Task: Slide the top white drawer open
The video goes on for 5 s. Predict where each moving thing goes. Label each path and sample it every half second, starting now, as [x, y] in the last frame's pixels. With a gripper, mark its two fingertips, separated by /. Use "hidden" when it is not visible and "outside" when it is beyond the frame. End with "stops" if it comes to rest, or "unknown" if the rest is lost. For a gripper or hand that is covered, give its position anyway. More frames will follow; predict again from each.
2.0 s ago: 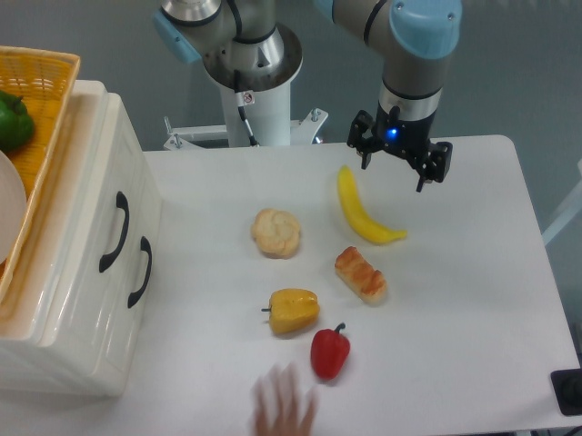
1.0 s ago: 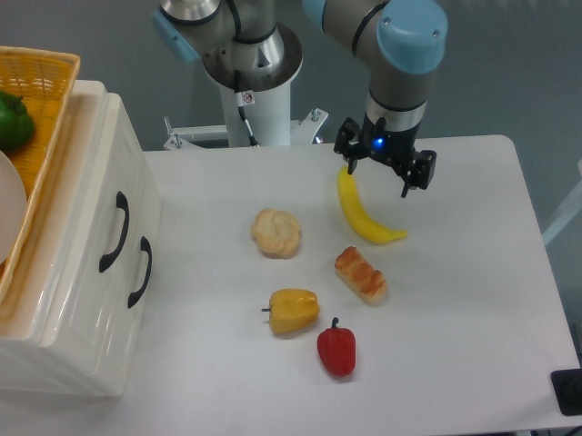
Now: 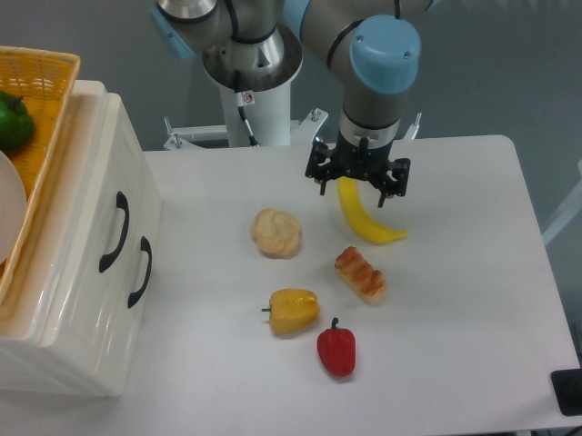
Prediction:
gripper: [378, 203]/[325, 192] [349, 214]/[294, 214] [318, 220]/[262, 222] [289, 228]/[232, 229] [243, 235]/[187, 234] [222, 237]/[165, 233] [205, 239]/[146, 234] [194, 240]/[136, 236] [180, 240]/[121, 236] stops

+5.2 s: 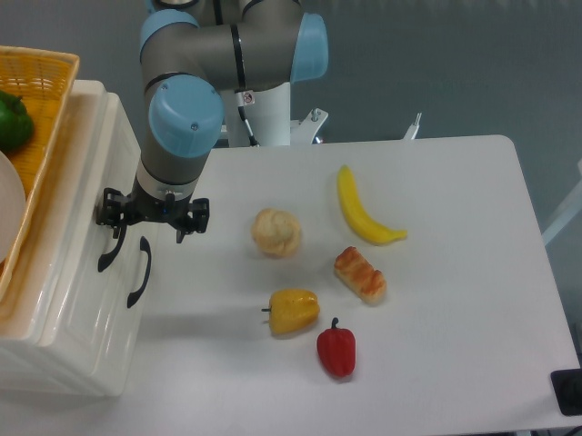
white drawer with black handle: [33, 234] [33, 234] [35, 234] [44, 235] [58, 236] [74, 236] [88, 236] [105, 236] [123, 236] [141, 236] [145, 236]
gripper: [176, 238]/[118, 234] [176, 240]/[118, 236] [181, 240]/[123, 237] [188, 242]/[130, 238] [205, 243]/[148, 241] [221, 244]/[164, 243] [238, 245]/[181, 242] [254, 247]/[197, 241] [275, 247]/[219, 241] [294, 246]/[239, 240] [298, 246]/[243, 239]

